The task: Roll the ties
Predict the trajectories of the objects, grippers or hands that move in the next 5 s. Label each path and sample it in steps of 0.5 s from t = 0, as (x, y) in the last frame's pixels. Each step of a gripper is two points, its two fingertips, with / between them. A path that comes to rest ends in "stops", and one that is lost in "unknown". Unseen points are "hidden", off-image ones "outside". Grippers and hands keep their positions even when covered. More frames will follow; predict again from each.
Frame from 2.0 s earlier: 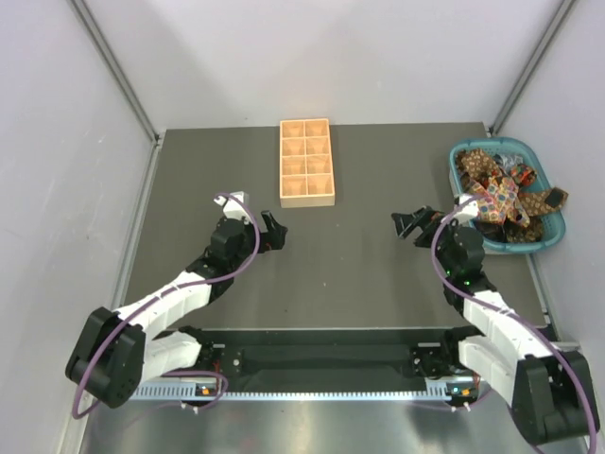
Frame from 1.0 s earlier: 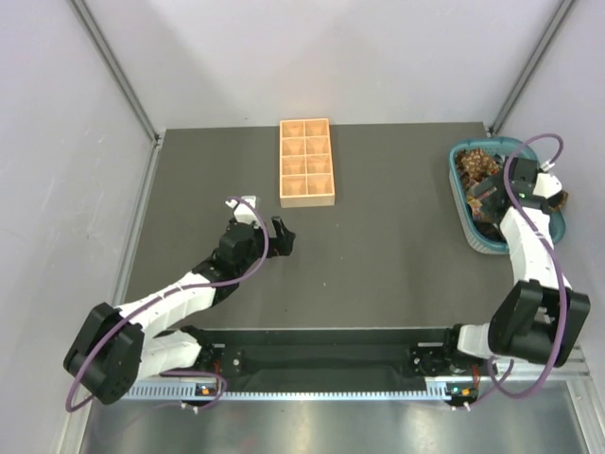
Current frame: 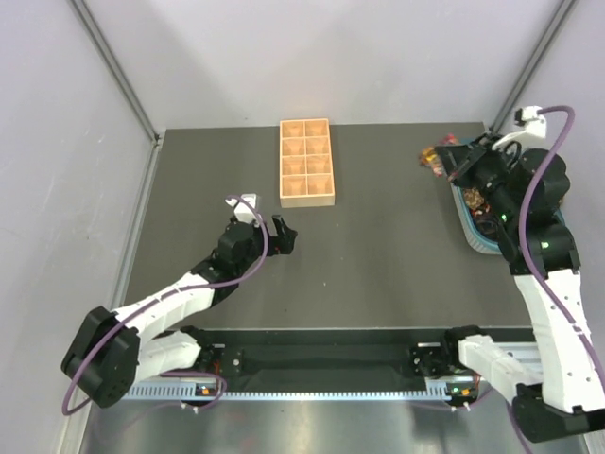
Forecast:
multicoloured patterned tie: (448, 170) (423, 205) (398, 241) (385, 255) (396, 243) (400, 238) (397, 235) (383, 228) (372, 236) (366, 239) (363, 239)
robot's left gripper: (267, 231)/(295, 232) (260, 230)/(288, 230) (258, 230)/(286, 230) (299, 246)/(325, 258) (344, 268)/(369, 287) (371, 323)/(397, 348) (372, 333)/(382, 340) (313, 297)/(321, 300) (286, 292)/(293, 294) (274, 286)/(280, 287) (275, 287)/(280, 288)
robot's right gripper: (440, 147)/(440, 147) (409, 159)/(409, 159) (369, 236)/(369, 236) (389, 189)/(389, 189) (411, 181)/(412, 181) (412, 181)/(413, 181) (415, 183)/(416, 183) (401, 180)/(412, 191) (394, 167)/(417, 181) (387, 222)/(411, 224) (372, 238)/(389, 237)

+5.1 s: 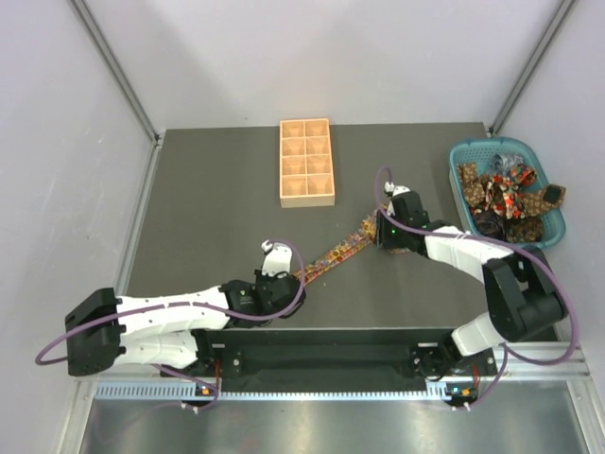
multicoloured patterned tie: (363, 239) (357, 228) (357, 230) (357, 230) (358, 229) (362, 226) (374, 219) stops
robot's left gripper: (275, 287)/(279, 288) (275, 288)/(277, 288) (277, 290)/(279, 290) (278, 290)/(281, 291) (279, 290)/(281, 291) (279, 291)/(281, 291) (281, 293)/(283, 293) (277, 298)/(284, 299) (270, 306)/(305, 310) (261, 298)/(293, 292) (265, 299)/(294, 295)
robot's right gripper: (375, 241)/(384, 240) (384, 151)/(401, 164) (380, 171)/(405, 180) (355, 204)/(384, 203) (366, 227)/(372, 226) (373, 183)/(373, 183) (395, 133)/(415, 148) (379, 191)/(404, 199) stops

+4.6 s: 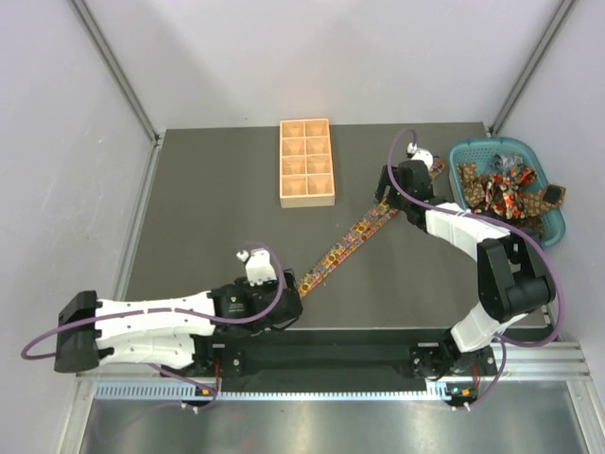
multicoloured patterned tie: (374, 219) (372, 221) (369, 224) (364, 228) (364, 228) (361, 232) (360, 232) (363, 224) (369, 210) (371, 201) (369, 202)
robot's left gripper: (265, 300)/(297, 295) (267, 301)/(294, 298) (274, 306)/(274, 306) (268, 308)/(268, 308) (272, 313)/(272, 313) (273, 319)/(273, 319) (273, 319)/(273, 319) (274, 310)/(274, 310) (282, 281)/(282, 281) (288, 279)/(289, 279) (268, 284)/(295, 286)
robot's right gripper: (378, 192)/(403, 198) (379, 192)/(403, 198) (379, 193)/(403, 199) (378, 198)/(402, 204) (376, 201)/(399, 209) (386, 198)/(398, 203) (388, 191)/(399, 196) (395, 183)/(396, 183) (406, 169)/(407, 169) (399, 153)/(422, 165) (398, 158)/(416, 164)

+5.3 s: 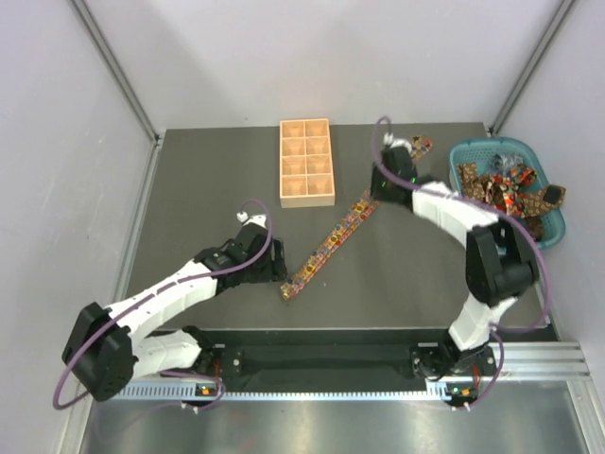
multicoloured patterned tie: (369, 202) (369, 202) (369, 202) (368, 203) (362, 207) (357, 210) stops
robot's left gripper: (261, 275)/(286, 273) (244, 263)/(263, 258) (227, 261)/(245, 255) (223, 261)/(240, 253) (224, 262)/(241, 255) (240, 266)/(259, 262) (249, 265)/(269, 263) (257, 267)/(278, 267) (270, 273)/(295, 280) (269, 270)/(298, 280) (280, 265)/(307, 279)
robot's right gripper: (372, 194)/(382, 195) (311, 280)/(323, 272) (276, 297)/(291, 282) (280, 296)/(293, 284) (278, 300)/(279, 300) (273, 297)/(273, 297) (278, 283)/(278, 283) (293, 282)/(293, 282) stops

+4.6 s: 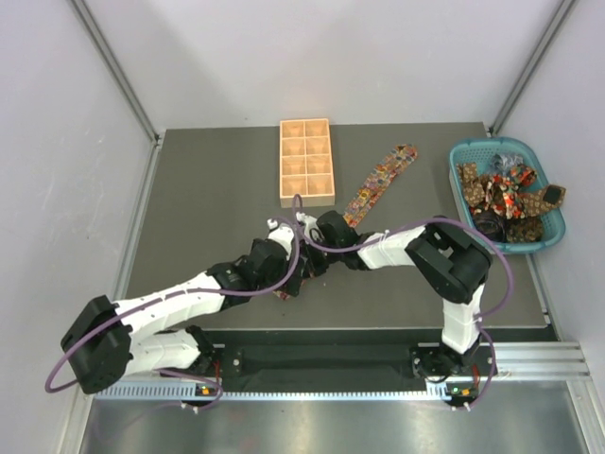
robot's left gripper: (271, 269)/(300, 280) (279, 262)/(306, 277) (276, 269)/(300, 286) (279, 273)/(296, 285) (291, 278)/(298, 283) (296, 280)/(301, 283) (302, 273)/(306, 276) (282, 271)/(289, 275) (247, 246)/(281, 252) stops
robot's right gripper: (292, 278)/(292, 278) (290, 278)/(290, 278) (294, 275)/(294, 275) (295, 275)/(295, 275) (296, 275)/(296, 275) (299, 271)/(302, 271) (310, 262)/(317, 263) (332, 213)/(358, 218) (356, 188)/(385, 197) (360, 184)/(387, 193) (368, 185)/(388, 192)

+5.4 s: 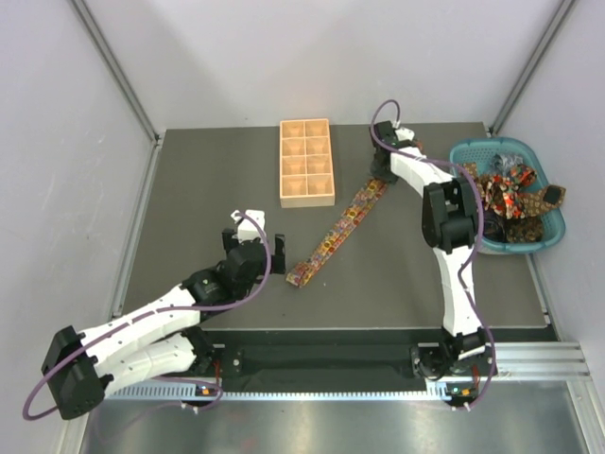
multicoloured patterned tie: (362, 203) (369, 193) (371, 190) (371, 190) (371, 190) (370, 192) (369, 194) (368, 195) (362, 201) stops
robot's left gripper: (248, 246)/(282, 249) (251, 247)/(284, 251) (255, 250)/(287, 254) (260, 250)/(290, 255) (263, 250)/(292, 256) (255, 247)/(285, 252) (252, 246)/(283, 249) (252, 246)/(282, 249) (252, 248)/(282, 252) (246, 247)/(277, 249) (230, 249)/(262, 245)
robot's right gripper: (379, 177)/(389, 181) (382, 159)/(398, 166) (368, 175)/(389, 181) (332, 244)/(344, 243) (314, 250)/(326, 247) (303, 258)/(310, 256) (298, 268)/(305, 263) (304, 270)/(313, 263) (292, 289)/(299, 282) (291, 294)/(299, 285) (290, 292)/(294, 287)

